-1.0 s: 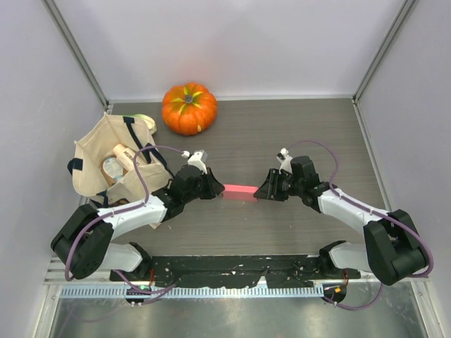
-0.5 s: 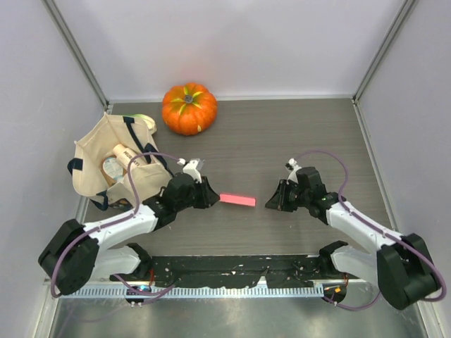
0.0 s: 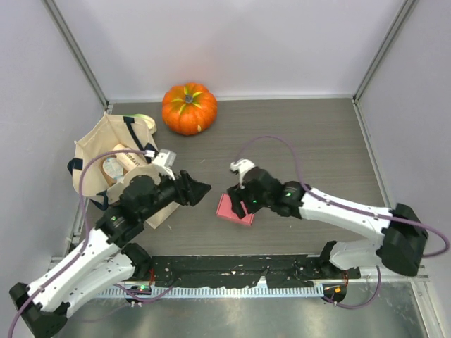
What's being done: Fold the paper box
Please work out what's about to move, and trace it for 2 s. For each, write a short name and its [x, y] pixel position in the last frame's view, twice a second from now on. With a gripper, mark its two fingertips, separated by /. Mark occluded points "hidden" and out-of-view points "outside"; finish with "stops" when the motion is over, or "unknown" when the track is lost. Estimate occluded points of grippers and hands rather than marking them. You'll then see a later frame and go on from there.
pink paper box: [235, 210] hidden [265, 189] [311, 171] [333, 170]
robot's left gripper: [198, 181]/[210, 185] [169, 175]/[182, 185] [175, 178]/[188, 188] [177, 182]/[189, 194] [177, 186]/[189, 199]
robot's right gripper: [234, 208]/[249, 198] [232, 220]/[241, 205] [258, 185]/[270, 177] [310, 168]/[325, 167] [323, 172]/[337, 168]

